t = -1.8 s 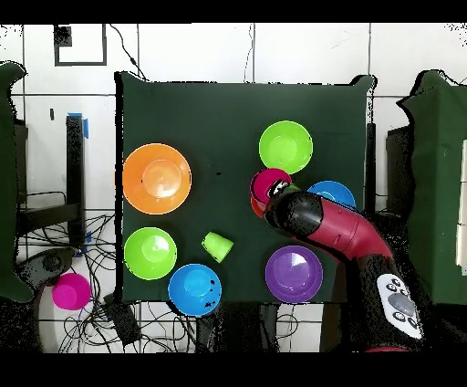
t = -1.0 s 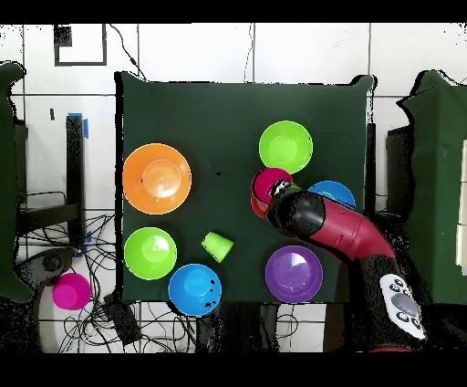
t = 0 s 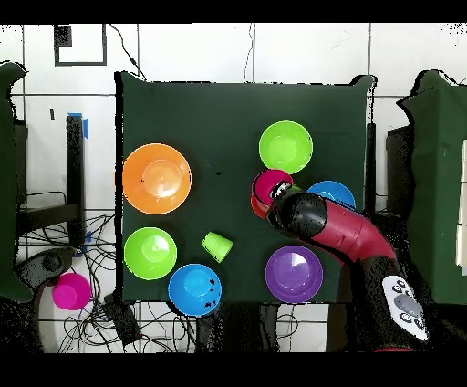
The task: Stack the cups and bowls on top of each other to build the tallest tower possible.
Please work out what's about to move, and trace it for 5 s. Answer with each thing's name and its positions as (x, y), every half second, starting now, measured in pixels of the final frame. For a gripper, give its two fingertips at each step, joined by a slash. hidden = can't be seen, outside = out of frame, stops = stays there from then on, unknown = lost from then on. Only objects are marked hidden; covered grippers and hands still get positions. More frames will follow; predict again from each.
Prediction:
pink cup: (274, 188) (274, 188) (274, 189) (274, 190) (274, 194) (274, 198) (278, 200) (281, 201) stops
gripper: (290, 194)/(290, 194) (290, 194)/(290, 194) (290, 194)/(290, 194) (290, 195)/(290, 195) (290, 199)/(290, 199) (290, 204)/(290, 204) (293, 205)/(293, 205) (297, 206)/(297, 206) stops

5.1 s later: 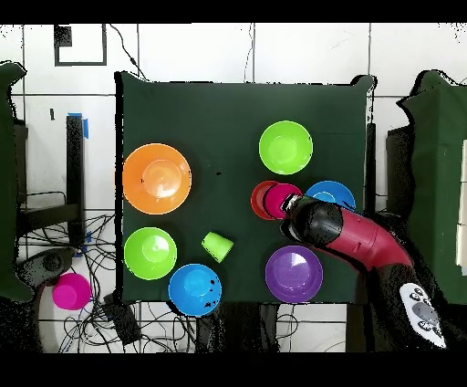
pink cup: (283, 202) (282, 201) (281, 201) (280, 197) (283, 192) (281, 192) stops
gripper: (299, 207)/(299, 207) (298, 207)/(298, 207) (297, 206)/(297, 206) (296, 203)/(296, 203) (299, 197)/(299, 197) (297, 197)/(297, 197) (293, 200)/(293, 200) (293, 200)/(293, 200) (292, 201)/(292, 201) (292, 200)/(292, 200) (294, 197)/(294, 197)

